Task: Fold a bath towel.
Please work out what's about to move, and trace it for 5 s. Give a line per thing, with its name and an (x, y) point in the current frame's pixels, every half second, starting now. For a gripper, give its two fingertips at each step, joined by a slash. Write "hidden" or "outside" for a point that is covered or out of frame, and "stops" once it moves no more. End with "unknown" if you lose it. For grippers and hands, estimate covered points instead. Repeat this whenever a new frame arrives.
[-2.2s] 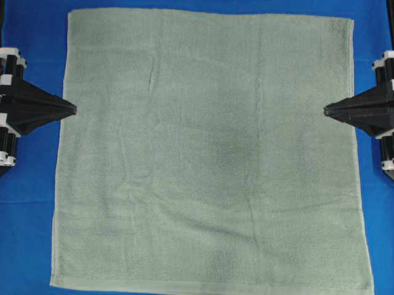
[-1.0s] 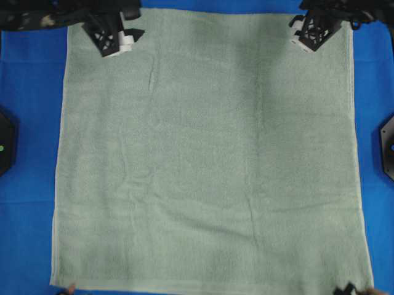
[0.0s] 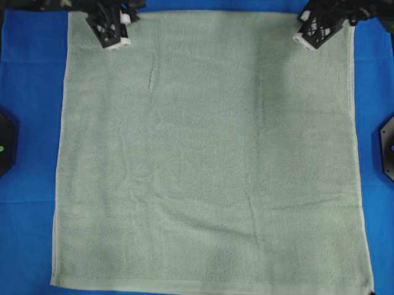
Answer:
light green bath towel: (210, 152) (211, 179) (211, 204) (210, 210) (210, 215) (209, 221) (209, 221) (209, 221) (209, 221) (209, 221) (205, 197)
robot's left gripper: (131, 14)/(132, 19) (116, 81)/(116, 88) (103, 209)/(102, 216) (107, 292)/outside outside (99, 276)/outside (111, 241)/(97, 280) (116, 156)/(114, 189) (103, 151)/(103, 181) (99, 161)/(99, 170) (94, 166)/(93, 176)
robot's right gripper: (303, 21)/(309, 12) (311, 84)/(317, 74) (316, 204)/(320, 192) (318, 279)/(322, 267) (316, 290)/(321, 277) outside/(318, 283) (307, 254)/(322, 214) (305, 169)/(320, 138) (311, 169)/(326, 140) (315, 175)/(321, 161) (328, 159)/(337, 143)

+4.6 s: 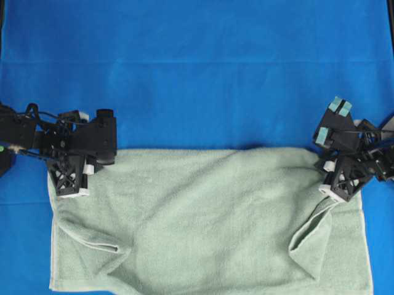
light green bath towel: (209, 221) (204, 189) (210, 164) (262, 164) (265, 168) (222, 156) (198, 147) (196, 147) stops
robot's left gripper: (98, 161)/(98, 170) (85, 165)/(84, 176) (67, 176)/(66, 187) outside outside (105, 199)/(106, 208) (80, 159)/(84, 166) (76, 149)/(91, 177) (66, 137)/(78, 164) (68, 132)/(82, 158) (67, 128)/(82, 154)
robot's right gripper: (316, 173)/(322, 160) (335, 152)/(344, 135) (345, 126)/(354, 105) (376, 55)/(391, 34) (376, 52)/(393, 32) (302, 11)/outside (245, 18)/(256, 4) (241, 24)/outside (293, 40)/(322, 15) (286, 63)/(311, 41) (291, 65)/(314, 44)

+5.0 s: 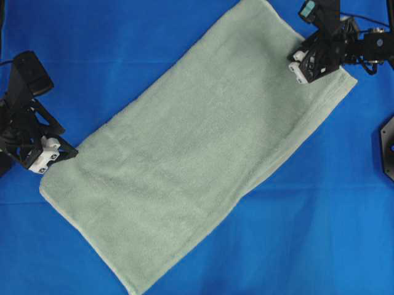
light green bath towel: (195, 147) (195, 147) (179, 156) (163, 165) (157, 169) (158, 170) (160, 170) (160, 170) (160, 170) (162, 169) (165, 168)
robot's left gripper: (67, 128)/(82, 154) (68, 129)/(82, 154) (68, 129)/(82, 154) (69, 128)/(83, 154) (73, 127)/(85, 154) (74, 126)/(85, 154) (77, 124)/(86, 154) (78, 193)/(54, 231) (102, 224)/(73, 252) (114, 220)/(88, 244) (116, 211)/(109, 218)
robot's right gripper: (291, 65)/(314, 44) (291, 70)/(306, 56) (288, 73)/(300, 60) (229, 128)/(240, 112) (184, 163)/(193, 146) (178, 171)/(195, 141) (165, 207)/(178, 168) (203, 154)/(219, 115) (235, 123)/(253, 87) (239, 123)/(257, 88) (240, 129)/(257, 93)

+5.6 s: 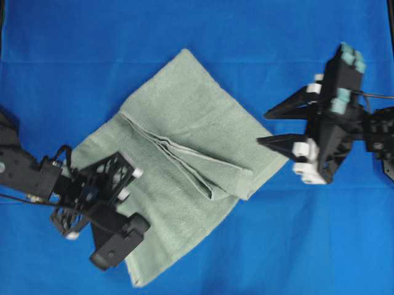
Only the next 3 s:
light green bath towel: (169, 166) (207, 134) (202, 131) stops
robot's left gripper: (130, 202)/(122, 210) (210, 117)/(203, 125) (230, 101)/(224, 108) (254, 70)/(227, 99) (255, 46)/(229, 78) (218, 83)/(209, 133) (125, 86)/(120, 142)
robot's right gripper: (258, 149)/(270, 108) (284, 145)/(297, 103) (286, 158)/(297, 116) (282, 162)/(291, 120) (282, 163)/(291, 120) (302, 134)/(311, 83) (362, 102)/(372, 52)

